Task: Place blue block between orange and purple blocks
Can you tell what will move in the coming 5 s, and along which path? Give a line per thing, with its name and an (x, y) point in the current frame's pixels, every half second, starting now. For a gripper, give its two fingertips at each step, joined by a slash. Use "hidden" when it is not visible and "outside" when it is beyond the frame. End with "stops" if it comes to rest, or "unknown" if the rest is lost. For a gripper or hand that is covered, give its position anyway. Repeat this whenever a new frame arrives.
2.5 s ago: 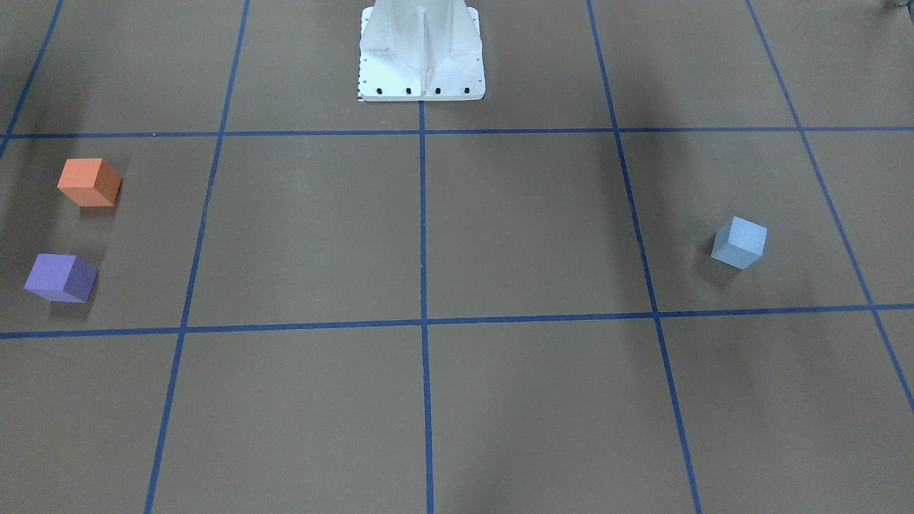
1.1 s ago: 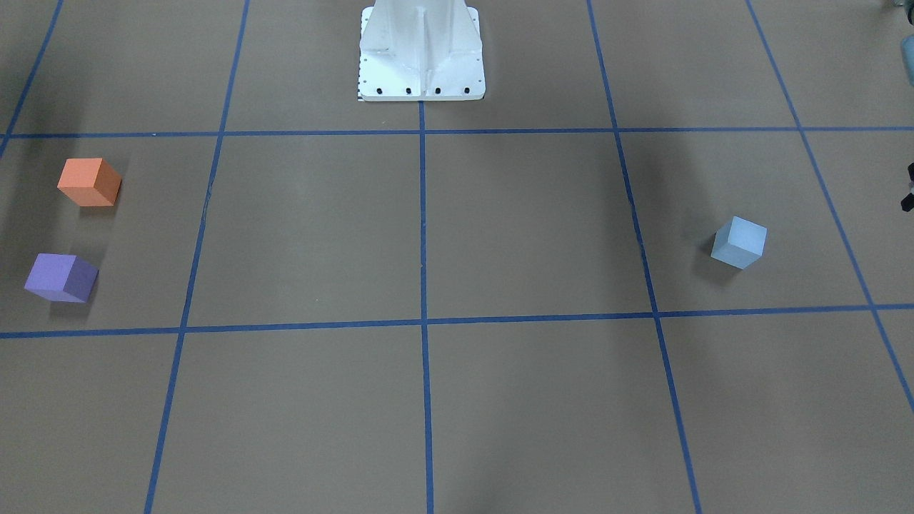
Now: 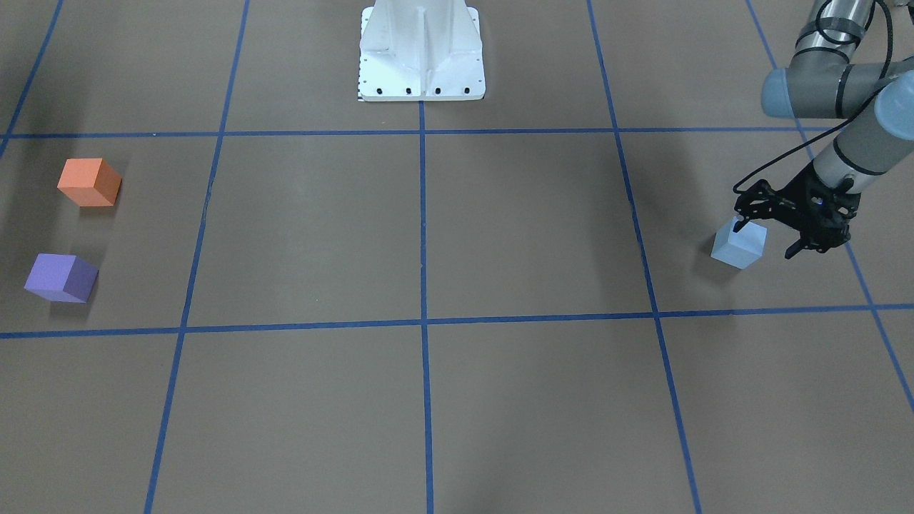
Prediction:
light blue block: (738, 243) (738, 243) (732, 242) (724, 241) (678, 239) (578, 238) (525, 241) (474, 243) (428, 246) stops
robot's left gripper: (784, 255)/(736, 231) (773, 252)/(726, 232) (757, 249)/(712, 230) (746, 249)/(708, 234) (712, 250)/(682, 237) (593, 243)/(560, 234) (477, 220)/(444, 216) (446, 245)/(413, 243) (450, 247)/(400, 242) (514, 250)/(459, 235) (675, 300)/(611, 276)
robot's right gripper: outside outside outside outside outside outside outside outside outside outside (15, 211)/outside

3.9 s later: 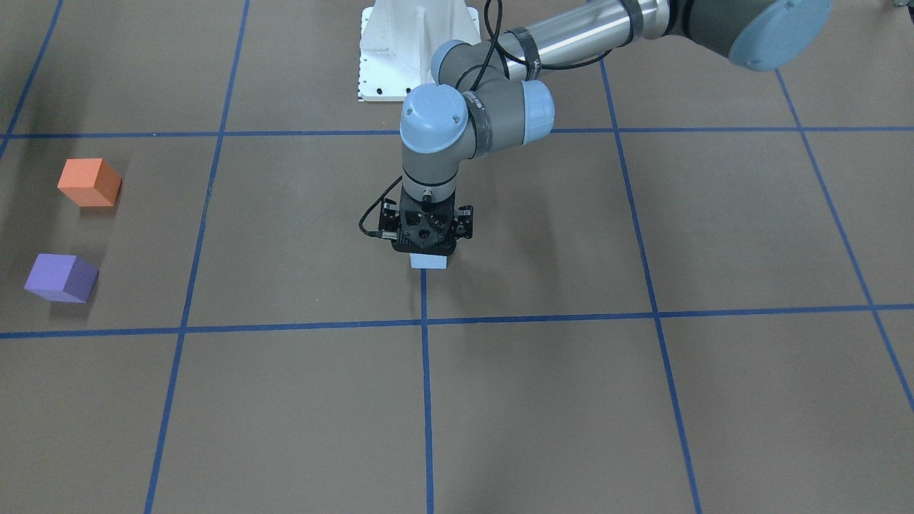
light blue block: (428, 246) (428, 246) (428, 246) (428, 246) (428, 246) (428, 246) (428, 246) (422, 247) (352, 243) (238, 232) (161, 224)
robot's left gripper: (450, 248)/(400, 243) (499, 246)/(444, 232) (653, 296)/(590, 272) (861, 300)/(791, 283) outside outside outside outside stops
robot's right gripper: outside outside outside (224, 231)/(159, 248) (375, 231)/(317, 237) (438, 250)/(386, 252) (450, 246)/(401, 248) (440, 249)/(404, 251) (385, 249)/(350, 252) (232, 231)/(191, 236) (139, 220)/(98, 227)

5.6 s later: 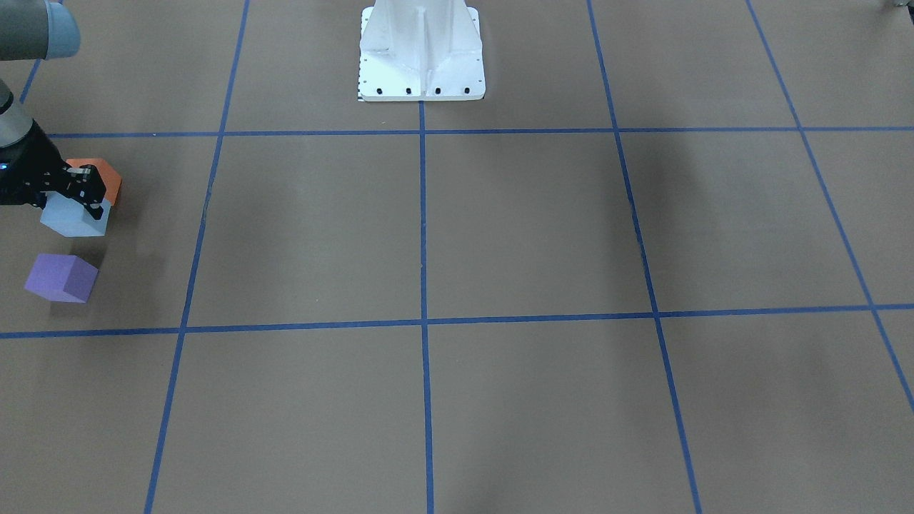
light blue block: (76, 214) (69, 225) (67, 232) (72, 233) stops
robot's right gripper: (98, 217)/(60, 218) (87, 231)/(52, 231) (86, 235)/(51, 235) (91, 237)/(55, 237) (99, 233)/(46, 234) (43, 222)/outside outside outside outside stops

